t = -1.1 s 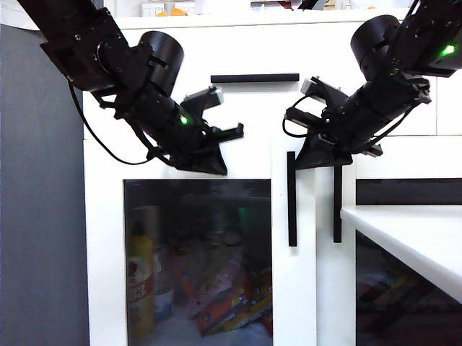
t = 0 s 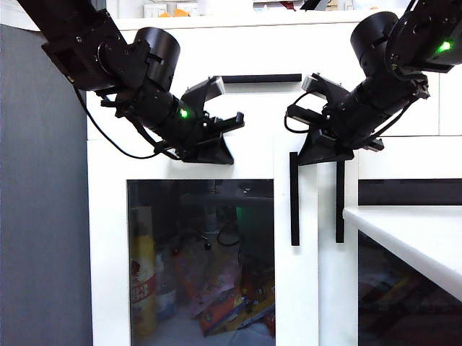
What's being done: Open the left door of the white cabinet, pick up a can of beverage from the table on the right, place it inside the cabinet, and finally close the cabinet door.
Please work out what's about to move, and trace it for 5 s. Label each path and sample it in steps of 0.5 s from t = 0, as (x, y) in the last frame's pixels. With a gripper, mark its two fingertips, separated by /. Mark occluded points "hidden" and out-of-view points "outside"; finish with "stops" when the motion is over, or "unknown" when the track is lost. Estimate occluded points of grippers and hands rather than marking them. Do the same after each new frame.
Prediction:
robot's left gripper: (228, 162)/(229, 161) (232, 155)/(233, 155) (233, 155)/(234, 155) (235, 155)/(236, 155) (214, 98)/(215, 97) outside outside outside outside outside outside
robot's right gripper: (304, 159)/(306, 159) (304, 148)/(306, 149) (301, 139)/(304, 140) (302, 138)/(304, 139) (328, 73)/(330, 74) outside outside outside outside outside outside

